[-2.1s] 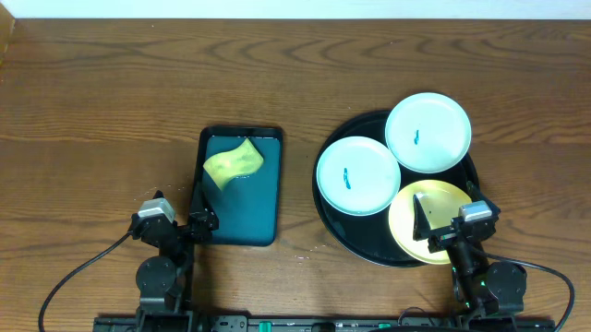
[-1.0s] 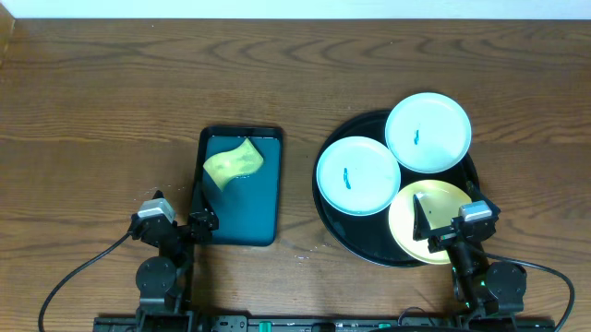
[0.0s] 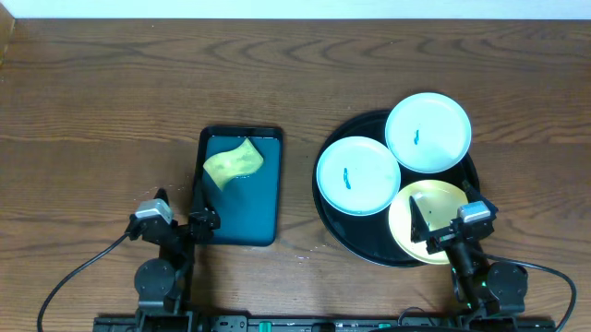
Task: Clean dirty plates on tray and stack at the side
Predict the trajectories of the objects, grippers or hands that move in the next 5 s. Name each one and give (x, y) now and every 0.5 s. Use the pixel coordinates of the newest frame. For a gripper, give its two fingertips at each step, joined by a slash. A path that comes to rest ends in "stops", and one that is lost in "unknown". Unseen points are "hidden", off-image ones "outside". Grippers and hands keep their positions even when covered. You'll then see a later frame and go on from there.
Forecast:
yellow-green sponge: (234, 163) (234, 163) (233, 165) (233, 168) (233, 170) (233, 171) (233, 172) (231, 178) (231, 178) (230, 180) (235, 183)
robot's left gripper: (165, 190)/(200, 182) (157, 163)/(199, 154) (180, 165)/(219, 155) (213, 148)/(242, 149) (231, 165)/(233, 165) (219, 158)/(241, 162) (233, 173)/(234, 174) (239, 157)/(241, 157) (224, 167)/(246, 176) (235, 179)/(236, 180) (247, 175)/(249, 175)
robot's right gripper: (411, 197)/(461, 183) (422, 162)/(476, 144) (408, 142)/(455, 130) (407, 147)/(447, 138) (408, 146)/(446, 139) (408, 147)/(446, 139) (410, 148)/(446, 142) (409, 166)/(433, 166) (383, 175)/(414, 173) stops

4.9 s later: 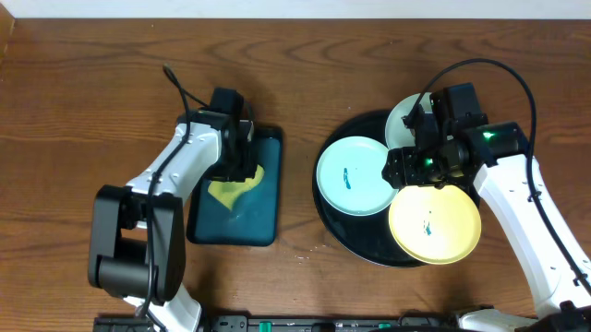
yellow-green sponge: (235, 184) (235, 183) (247, 185) hidden (273, 185) (269, 174) (269, 174) (269, 177) (263, 179) (262, 179) (254, 180)
robot's left gripper: (242, 176)/(243, 177) (236, 193)/(257, 188) (238, 179)/(256, 181) (246, 185)/(247, 185) (280, 178)/(282, 178) (246, 178)/(248, 177) (267, 176)/(268, 176) (282, 178)/(283, 179) (268, 173)/(269, 173) (263, 172)/(265, 172) (269, 176)/(270, 177)

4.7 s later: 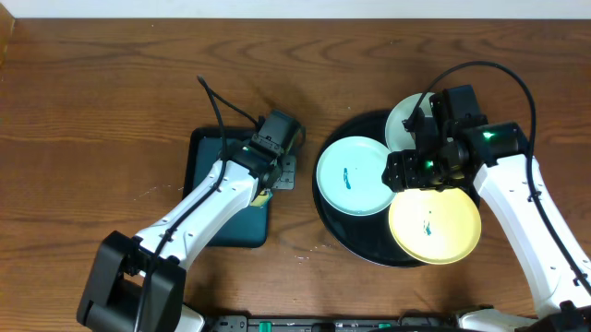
yellow-green sponge: (262, 179) (248, 182) (233, 184) (234, 184) (250, 177) (288, 163) (340, 172) (348, 175) (346, 170) (364, 174) (356, 176)
pale mint plate: (428, 133) (428, 133) (428, 133) (428, 133) (428, 133) (428, 133) (428, 135) (431, 138) stops
yellow plate: (435, 222) (435, 222) (435, 222) (435, 222) (435, 222) (435, 222) (434, 223) (430, 226) stops
robot's left gripper: (273, 172)/(275, 172) (246, 172)/(248, 172) (218, 175)/(248, 171) (232, 179)/(235, 179) (245, 168)/(248, 168) (289, 159)/(292, 159) (347, 165)/(349, 165) (358, 180)/(360, 180) (330, 164)/(333, 164) (372, 169)/(374, 168) (359, 181)/(361, 181)
robot's right gripper: (384, 179)/(417, 178) (384, 179)/(417, 177) (384, 178)/(418, 177) (384, 178)/(418, 176) (385, 169)/(419, 168) (389, 176)/(409, 180) (395, 178)/(395, 178) stops

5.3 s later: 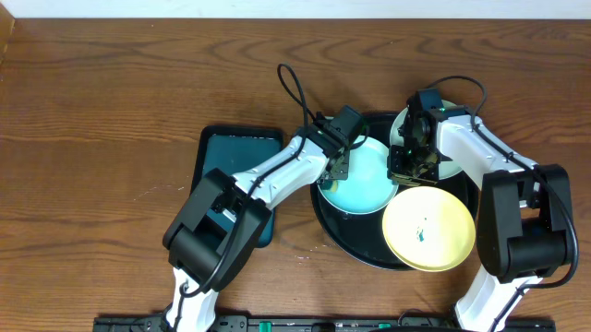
yellow-green sponge: (333, 170) (363, 169) (361, 181) (324, 173) (288, 176) (249, 192) (234, 199) stops
pale mint plate: (358, 175) (358, 174) (359, 175) (358, 176) (360, 173) (370, 165) (374, 159) (372, 155) (373, 153) (377, 152) (385, 147)
robot's left gripper: (321, 167)/(324, 167) (368, 170)/(370, 170) (364, 184)/(366, 184) (318, 171)/(320, 171) (260, 148)/(263, 148) (218, 186)/(235, 181) (212, 183)/(245, 174) stops
robot's right gripper: (396, 182)/(396, 182) (396, 182)/(396, 182) (396, 183)/(396, 183) (396, 183)/(396, 183) (397, 181)/(397, 181) (408, 158)/(408, 158) (420, 143)/(420, 143) (402, 140)/(402, 140) (400, 139)/(400, 139) (400, 138)/(400, 138) (409, 136)/(409, 136)

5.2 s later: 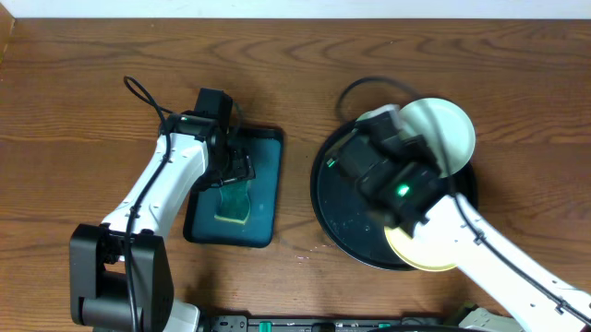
pale mint plate: (388, 145) (486, 142) (512, 160) (533, 174) stops
yellow plate: (430, 229) (430, 229) (430, 229) (430, 229) (430, 227) (428, 219) (430, 220) (419, 210) (403, 198) (375, 201) (376, 202)
robot's right gripper: (420, 142)/(420, 142) (535, 160)/(535, 160) (589, 216)/(589, 216) (542, 152)/(557, 168) (464, 188)/(486, 197) (460, 226)/(465, 228) (472, 212)/(492, 221) (465, 234)/(465, 234) (444, 208)/(444, 208) (409, 192)/(427, 193) (417, 168)/(438, 168)

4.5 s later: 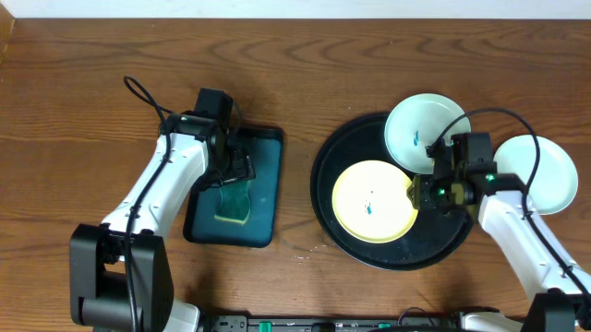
yellow-green sponge: (234, 199) (234, 199) (236, 202) (236, 203) (235, 203) (236, 196) (283, 175) (338, 178) (367, 196) (367, 197) (352, 190)
pale mint plate: (428, 134) (428, 134) (428, 134) (428, 134) (428, 134) (428, 134) (428, 134) (429, 134) (433, 136) (435, 138) (438, 140)
robot's left gripper: (211, 183)/(246, 174) (216, 181)/(243, 174) (239, 198)/(241, 197) (227, 187)/(247, 181) (234, 193)/(238, 192) (233, 189)/(236, 189) (276, 152)/(279, 152) (348, 167)/(350, 167) (377, 190)/(380, 190) (358, 190)/(360, 191) (352, 181)/(354, 182)
robot's right gripper: (409, 192)/(427, 193) (417, 168)/(438, 168) (418, 169)/(437, 169) (418, 170)/(437, 171) (418, 172)/(437, 173) (419, 172)/(438, 173) (414, 193)/(429, 195) (413, 200)/(415, 201) (410, 201)/(410, 201) stops

